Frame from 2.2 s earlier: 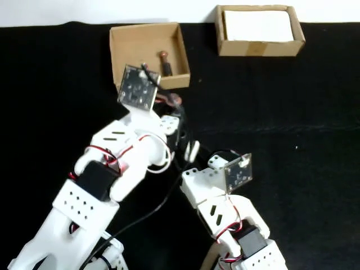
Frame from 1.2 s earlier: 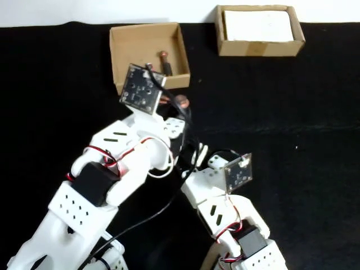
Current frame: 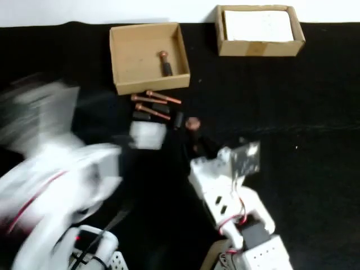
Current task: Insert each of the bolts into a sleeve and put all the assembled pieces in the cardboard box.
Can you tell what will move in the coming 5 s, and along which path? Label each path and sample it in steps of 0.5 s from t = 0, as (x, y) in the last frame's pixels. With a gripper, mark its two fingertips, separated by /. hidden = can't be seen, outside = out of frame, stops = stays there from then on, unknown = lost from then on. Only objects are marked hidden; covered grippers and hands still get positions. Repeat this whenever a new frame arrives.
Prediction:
copper bolt with black sleeve: (165, 64) (165, 64) hidden hidden hidden (175, 64) stops
copper bolt: (194, 134) (176, 69) (169, 52) (153, 64) (143, 74) (143, 75) (142, 75) (141, 75) (141, 75) hidden hidden
black sleeve: (194, 136) (176, 71) (168, 55) (155, 67) (149, 76) (149, 77) (149, 77) (148, 77) (148, 76) hidden hidden
left gripper: (70, 132)/(98, 140) (60, 159)/(86, 164) (60, 163)/(85, 167) (64, 162)/(91, 167) (76, 154)/(102, 158) (89, 147)/(111, 149) (92, 146)/(114, 148) (96, 130)/(116, 130) (118, 113)/(133, 105) (132, 112)/(144, 101) (136, 113)/(147, 102)
right gripper: (188, 139)/(200, 135) (170, 73)/(182, 70) (162, 56)/(174, 54) (161, 60)/(177, 58) (166, 79)/(184, 78) (171, 103)/(188, 103) (175, 117)/(189, 117) (183, 111)/(194, 111) (205, 110)/(216, 110) (220, 116)/(231, 116) (222, 119)/(233, 119)

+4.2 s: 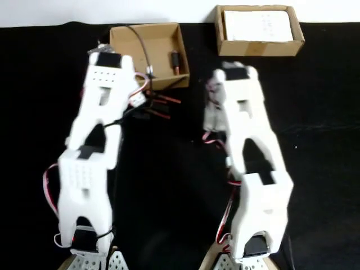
black sleeve: (142, 116) (142, 116) (142, 116) (142, 116) hidden hidden (146, 119) (146, 119) (146, 119) (145, 124) (144, 129)
black sleeve: (161, 108) (161, 108) (162, 107) (165, 108) (171, 109) (172, 109) stops
left gripper: (130, 111)/(142, 100) (134, 113)/(145, 101) (137, 114)/(148, 103) (142, 114)/(151, 105) (145, 113)/(153, 106) (143, 111)/(153, 107) (140, 110)/(154, 106) (139, 112)/(152, 104) (137, 114)/(150, 103) (138, 115)/(149, 105) (139, 116)/(148, 108)
right gripper: (219, 114)/(229, 114) (221, 117)/(231, 117) (223, 121)/(233, 121) (224, 123)/(235, 123) (224, 123)/(235, 123) (224, 123)/(235, 123) (224, 123)/(234, 124) (223, 125)/(234, 126) stops

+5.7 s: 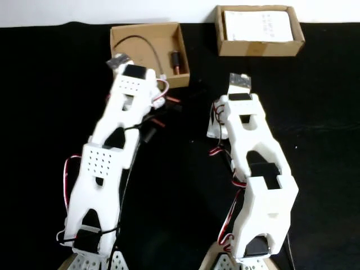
copper bolt: (150, 118) hidden (138, 62) (129, 77) (153, 92) (168, 89) (179, 93) (189, 97) (196, 101) (194, 103) (191, 103)
black sleeve: hidden hidden hidden (194, 151) (188, 142) (187, 137) (188, 138) stops
black sleeve: (149, 135) hidden (134, 136) (134, 136) hidden hidden hidden hidden hidden hidden hidden
left gripper: (140, 116)/(146, 111) (149, 104)/(157, 105) (133, 66)/(142, 68) (124, 84)/(135, 87) (148, 96)/(159, 100) (163, 92)/(174, 97) (173, 97)/(184, 101) (184, 101)/(194, 105) (190, 104)/(200, 108) (189, 106)/(199, 110) (186, 106)/(196, 110)
right gripper: (223, 127)/(233, 128) (227, 121)/(237, 122) (222, 144)/(233, 143) (188, 154)/(200, 149) (183, 146)/(194, 140) (182, 140)/(193, 135) (183, 141)/(194, 135) stops

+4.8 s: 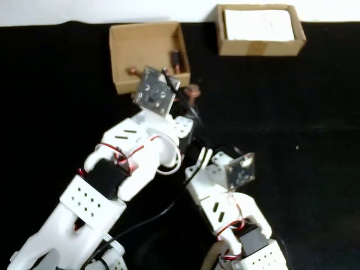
copper bolt: (192, 103) (191, 102) (194, 107) (190, 131) (196, 131) (182, 69) (159, 52) (151, 55) (143, 58) (140, 59) (140, 59)
black sleeve: (190, 139) (190, 139) (190, 139) (190, 139) (196, 135) (181, 69) (159, 54) (151, 57) (143, 61) (140, 62) (140, 62)
left gripper: (186, 106)/(197, 110) (186, 106)/(196, 110) (189, 110)/(199, 114) (186, 131)/(197, 137) (141, 117)/(165, 126) (67, 107)/(95, 114) (39, 134)/(66, 133) (39, 138)/(65, 135) (40, 142)/(63, 137) (41, 146)/(64, 140) (42, 148)/(64, 142)
right gripper: (185, 142)/(196, 136) (185, 142)/(196, 136) (185, 142)/(196, 136) (185, 142)/(195, 137) (190, 137)/(202, 132) (174, 71)/(187, 67) (152, 49)/(165, 47) (141, 80)/(155, 78) (129, 110)/(145, 109) (126, 131)/(142, 129) (128, 135)/(141, 135)

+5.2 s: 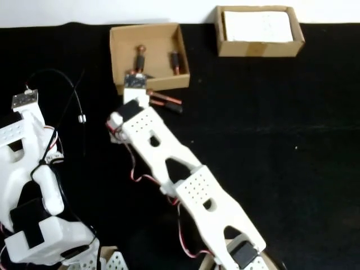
left gripper: (42, 148)/(64, 142) (40, 144)/(63, 138) (40, 143)/(62, 137) (40, 143)/(62, 137) (40, 143)/(62, 137) (62, 129)/(84, 122) (85, 114)/(105, 107) (115, 108)/(130, 97) (128, 105)/(140, 94) (134, 104)/(141, 95) (132, 108)/(139, 103)
right gripper: (129, 134)/(141, 135) (140, 126)/(152, 125) (141, 123)/(156, 115) (128, 135)/(143, 125) (130, 138)/(140, 131) (161, 122)/(172, 117) (193, 106)/(203, 103) (228, 112)/(238, 109) (231, 115)/(241, 113) (229, 115)/(240, 113) (224, 123)/(234, 120)

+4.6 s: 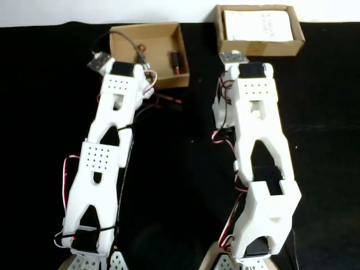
copper bolt: (146, 102) hidden hidden (123, 152) (127, 160) (128, 163) (128, 164) (128, 165) (128, 165) (128, 165) (127, 146)
left gripper: (134, 103)/(141, 96) (131, 109)/(138, 105) (128, 114)/(136, 115) (123, 135)/(131, 136) (126, 149)/(134, 150) (126, 148)/(137, 150) (125, 146)/(139, 148) (124, 148)/(139, 150) (125, 153)/(139, 156) (127, 153)/(137, 155) (125, 140)/(134, 141)
right gripper: (229, 115)/(240, 113) (222, 125)/(233, 122) (215, 134)/(226, 131) (206, 163)/(217, 159) (202, 168)/(213, 164) (200, 169)/(211, 165) (199, 170)/(210, 166) (199, 170)/(210, 167) (199, 170)/(210, 167) (200, 170)/(211, 166) (203, 160)/(215, 156)

